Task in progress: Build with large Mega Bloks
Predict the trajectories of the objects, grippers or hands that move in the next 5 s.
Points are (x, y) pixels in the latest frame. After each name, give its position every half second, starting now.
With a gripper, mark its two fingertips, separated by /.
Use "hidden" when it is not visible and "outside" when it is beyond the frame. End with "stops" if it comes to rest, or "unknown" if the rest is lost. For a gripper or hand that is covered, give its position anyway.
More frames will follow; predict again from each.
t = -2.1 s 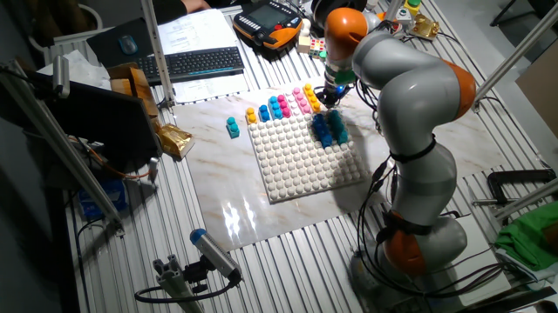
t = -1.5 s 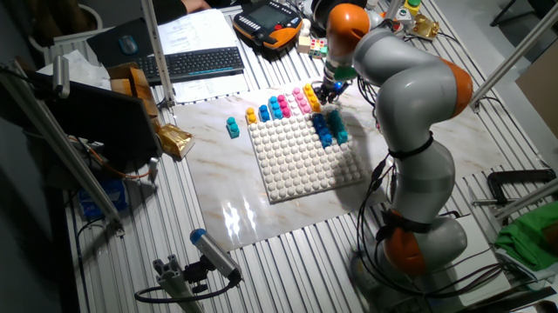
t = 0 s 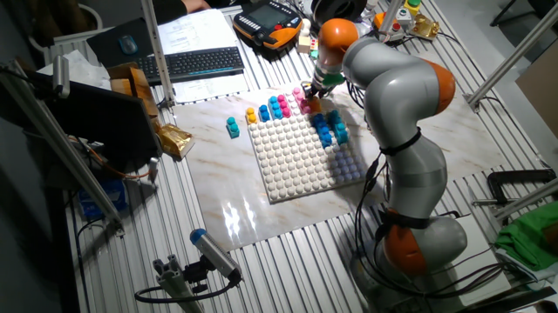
long yellow block: (312, 98) (313, 98) (315, 97) (319, 96) (324, 99) (325, 100) (326, 100) (323, 103) (316, 110) (314, 114) (314, 114)
robot gripper: (307, 98)/(318, 96) (308, 99)/(318, 97) (310, 98)/(319, 97) (314, 97)/(323, 95) (319, 99)/(328, 98) (321, 101)/(330, 99) (321, 101)/(330, 99) (318, 104)/(327, 102) (312, 110)/(321, 109) stops

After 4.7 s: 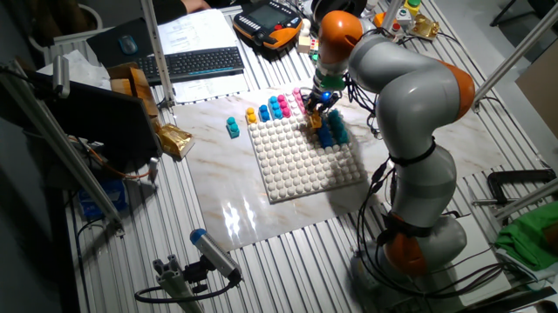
long yellow block: (314, 114) (314, 114) (312, 121) (309, 130) (309, 134) stops
robot gripper: (310, 114)/(318, 112) (310, 114)/(318, 112) (307, 121)/(316, 119) (304, 130)/(314, 128) (304, 134)/(314, 132) (304, 135)/(314, 133) (303, 136)/(313, 135) (303, 136)/(313, 135) (301, 136)/(312, 135) (302, 128)/(314, 127) (304, 117)/(318, 116)

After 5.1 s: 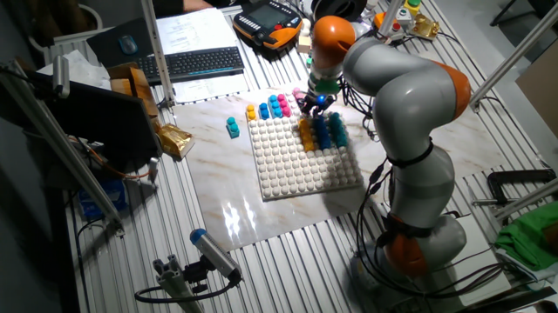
robot gripper: (304, 115)/(318, 114) (306, 111)/(317, 110) (307, 110)/(317, 110) (307, 110)/(317, 110) (302, 106)/(313, 105) (298, 102)/(309, 101) stops

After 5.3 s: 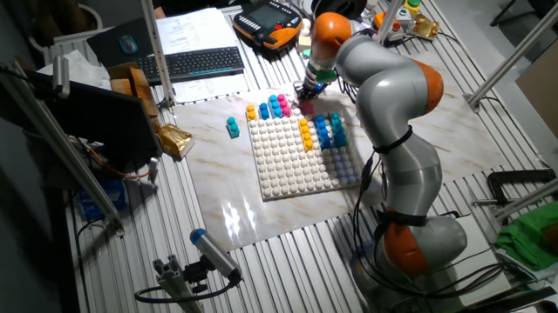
long light pink block: (305, 101) (311, 100) (316, 99) (328, 106) (336, 109) (337, 110) (338, 109) (338, 109) (339, 115) (340, 120) (341, 123)
robot gripper: (301, 100)/(310, 98) (306, 99)/(315, 97) (312, 98)/(321, 96) (323, 104)/(333, 103) (330, 108)/(340, 106) (332, 109)/(342, 107) (333, 108)/(342, 107) (333, 108)/(343, 107) (334, 114)/(344, 113) (335, 120)/(345, 118) (336, 122)/(345, 120)

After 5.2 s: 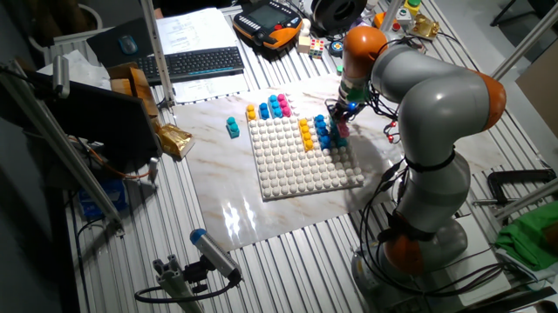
robot gripper: (336, 123)/(345, 121) (335, 124)/(344, 123) (335, 124)/(344, 123) (335, 124)/(344, 123) (335, 122)/(344, 120) (335, 121)/(344, 119) (334, 121)/(347, 119) (334, 122)/(346, 120) (335, 124)/(346, 122) (333, 122)/(344, 120) (327, 115)/(339, 113)

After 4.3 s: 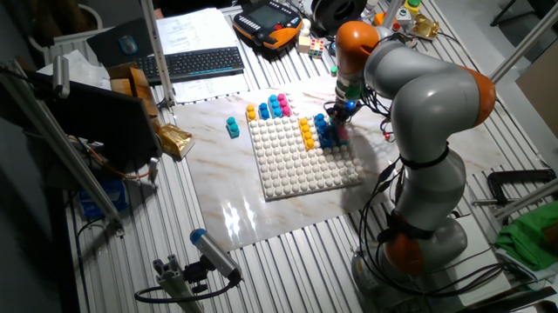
robot gripper: (335, 124)/(345, 123) (329, 118)/(341, 116) (322, 112)/(334, 110) (318, 108)/(330, 107) (318, 107)/(330, 105) (315, 106)/(327, 105) (311, 105)/(323, 104) (308, 104)/(319, 103) (307, 104)/(318, 103) (301, 103)/(313, 102) (292, 101)/(304, 100)

